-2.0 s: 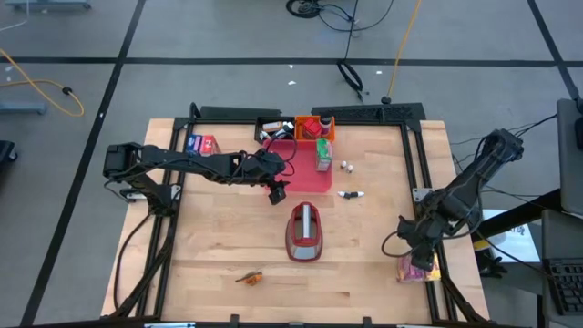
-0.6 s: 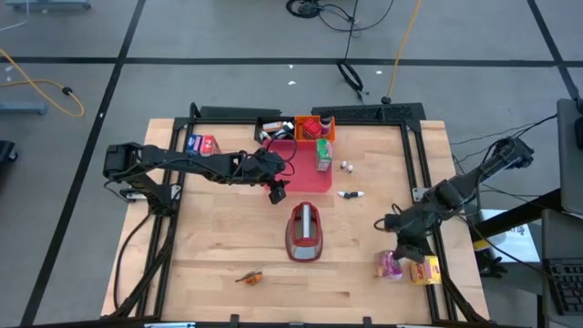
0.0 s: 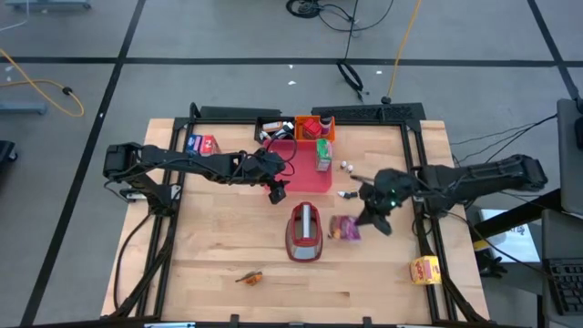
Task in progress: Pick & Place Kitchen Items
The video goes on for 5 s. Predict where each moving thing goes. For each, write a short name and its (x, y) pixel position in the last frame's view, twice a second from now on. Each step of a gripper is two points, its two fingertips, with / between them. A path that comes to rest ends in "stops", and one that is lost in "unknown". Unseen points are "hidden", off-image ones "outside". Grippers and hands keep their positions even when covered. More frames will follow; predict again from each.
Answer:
pink drink carton: (345, 228) (328, 180) (313, 169) (311, 156) (313, 153) (313, 152) (311, 151) (307, 151) stops
robot's left gripper: (283, 169)/(289, 182) (283, 169)/(289, 182) (283, 169)/(289, 182) (283, 169)/(288, 182) (283, 169)/(288, 182) (283, 168)/(288, 180) (283, 168)/(288, 180) (282, 168)/(287, 181) (249, 154)/(260, 163) (214, 146)/(227, 151) (202, 141)/(216, 145)
robot's right gripper: (355, 223)/(355, 223) (341, 181)/(341, 181) (326, 169)/(326, 169) (319, 152)/(319, 152) (319, 149)/(319, 149) (319, 147)/(319, 147) (318, 145)/(319, 143) (315, 141)/(317, 137) (318, 138)/(319, 133) (320, 151)/(321, 145) (321, 157)/(322, 152)

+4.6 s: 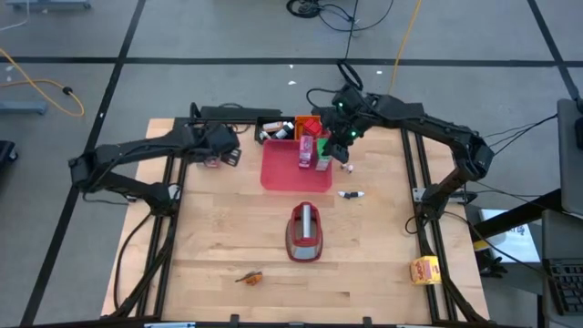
red drink carton: (210, 149) (210, 150) (210, 152) (214, 151) (221, 149) (241, 149) (261, 149) (281, 149) (290, 151) (290, 157) (292, 163)
robot's left gripper: (211, 145)/(224, 150) (202, 141)/(216, 144) (204, 144)/(217, 149) (209, 147)/(211, 148) (214, 144)/(214, 144) (237, 138)/(237, 138) (259, 144)/(259, 144) (271, 141)/(271, 141) (281, 143)/(281, 143) (286, 143)/(290, 145) (289, 142)/(295, 145)

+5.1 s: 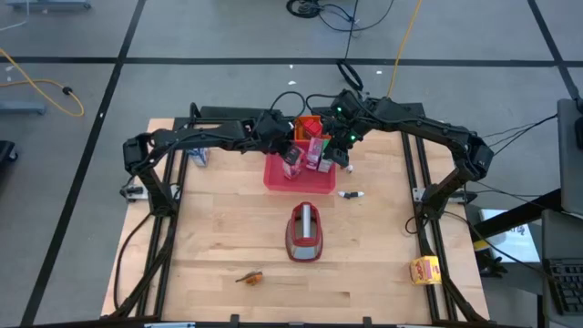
blue drink carton: (196, 150) (196, 150) (196, 150) (196, 150) (196, 150) (196, 150) (195, 151) (199, 153) (217, 151) (246, 150) (268, 153)
robot's left gripper: (287, 143)/(292, 147) (241, 143)/(248, 147) (204, 142)/(211, 145) (190, 146)/(197, 150) (185, 144)/(199, 151) (184, 144)/(200, 149) (183, 151)/(196, 156) (188, 153)/(192, 154) (206, 145)/(206, 146) (234, 142)/(234, 142) (256, 146)/(256, 146)

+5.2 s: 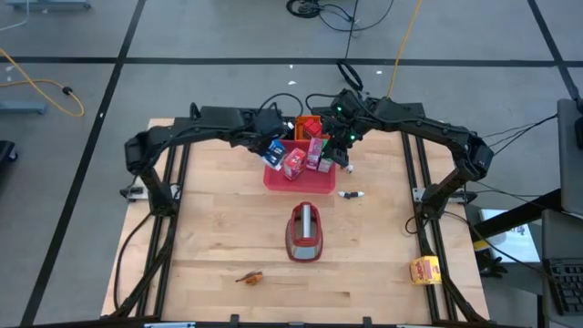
red drink carton: (294, 164) (308, 175) stops
blue drink carton: (274, 154) (284, 159) (287, 168) stops
robot's left gripper: (262, 146)/(263, 146) (273, 150)/(274, 151) (273, 146)/(279, 151) (265, 144)/(271, 150) (262, 144)/(268, 151) (266, 148)/(271, 155) (266, 149)/(271, 156) (264, 151)/(269, 159) (262, 151)/(268, 159) (262, 150)/(267, 158) (258, 147)/(263, 154)
robot's right gripper: (322, 157)/(323, 152) (322, 157)/(323, 152) (322, 157)/(322, 152) (336, 168)/(337, 163) (377, 205)/(379, 200) (363, 206)/(364, 200) (359, 197)/(360, 189) (358, 196)/(359, 188) (356, 196)/(357, 188) (358, 195)/(358, 193) (361, 189)/(361, 187)

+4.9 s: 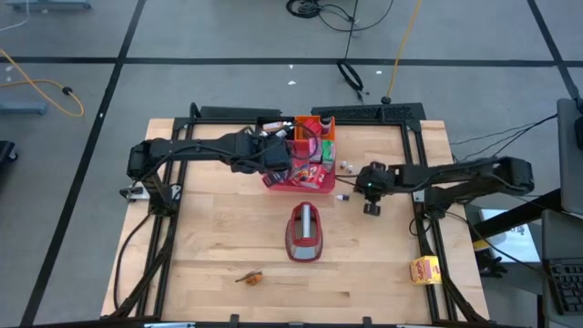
small dark bottle with white cap: hidden (351, 170) (330, 151) (303, 128) (291, 123) (281, 123) (277, 128) stops
robot's right gripper: (361, 192)/(361, 190) (353, 173)/(353, 171) (330, 153)/(331, 150) (304, 130)/(305, 128) (291, 119)/(291, 117) (282, 118)/(283, 116) (280, 115)/(282, 111) (282, 120)/(286, 115) (296, 135)/(298, 129) (323, 151)/(325, 144) (348, 165)/(351, 159)

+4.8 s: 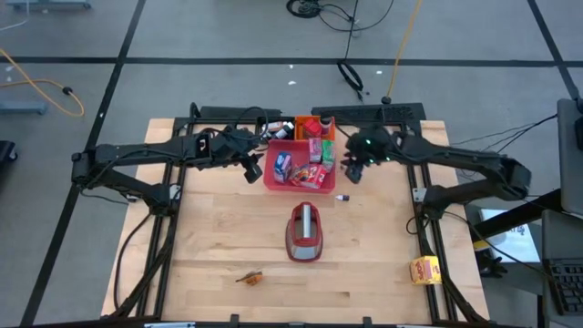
small white-capped bottle: hidden hidden (350, 169) (350, 169) (350, 169) (349, 169) (345, 162) (340, 150) (314, 133) (291, 124) (281, 120)
robot's right gripper: (340, 161)/(343, 155) (349, 170)/(353, 165) (350, 169)/(354, 164) (350, 170)/(354, 165) (346, 170)/(350, 165) (345, 169)/(348, 166) (345, 171)/(347, 169) (336, 151)/(338, 149) (312, 135)/(313, 132) (286, 126)/(287, 124) (276, 121)/(278, 119)

